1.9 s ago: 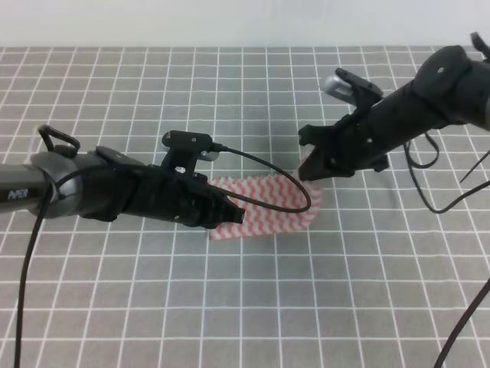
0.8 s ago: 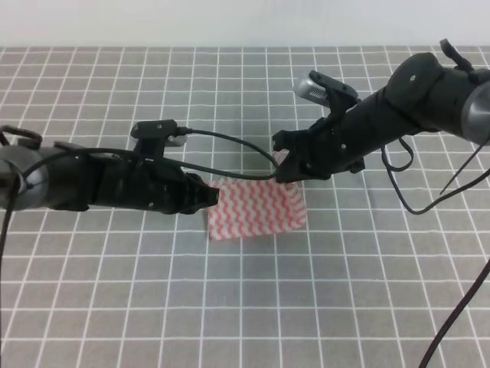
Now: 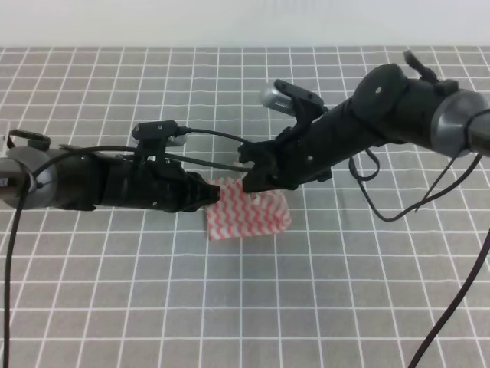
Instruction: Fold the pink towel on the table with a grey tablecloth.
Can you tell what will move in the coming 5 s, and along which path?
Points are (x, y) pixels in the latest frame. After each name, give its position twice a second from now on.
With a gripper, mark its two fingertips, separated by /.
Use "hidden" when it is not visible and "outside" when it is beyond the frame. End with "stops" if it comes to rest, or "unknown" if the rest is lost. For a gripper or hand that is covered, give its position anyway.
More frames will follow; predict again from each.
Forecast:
pink and white zigzag towel: (248, 207) (244, 209) (243, 209) (243, 209) (242, 209) (242, 209) (242, 208) (244, 207) (242, 205) (240, 203) (237, 203)
left gripper: (218, 199)/(220, 189) (218, 199)/(220, 189) (217, 194)/(219, 184) (189, 169)/(191, 159) (185, 168)/(186, 158) (185, 169)/(187, 159) (212, 180)/(214, 170) (240, 210)/(243, 199) (241, 224)/(244, 214) (235, 214)/(238, 204) (232, 197)/(234, 187)
right gripper: (244, 189)/(244, 181) (231, 199)/(230, 192) (229, 199)/(228, 192) (227, 199)/(226, 191) (224, 198)/(223, 190) (219, 193)/(219, 184) (240, 197)/(239, 174) (263, 210)/(257, 178) (270, 218)/(261, 185) (268, 209)/(259, 177) (263, 192)/(254, 162)

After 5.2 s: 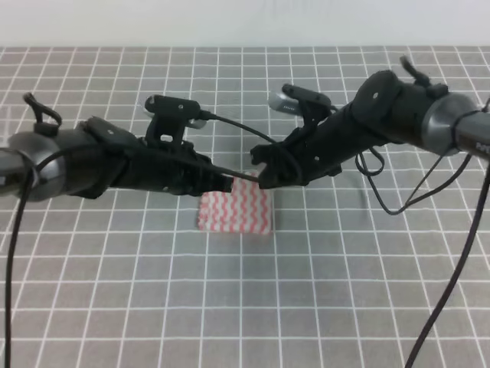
left gripper: (230, 190)/(233, 180) (225, 191)/(228, 181) (179, 163)/(179, 141) (90, 216)/(79, 149) outside outside outside outside outside outside outside
right gripper: (260, 186)/(253, 156) (265, 191)/(256, 162) (289, 172)/(278, 145) (327, 163)/(320, 138) outside outside outside outside outside outside outside

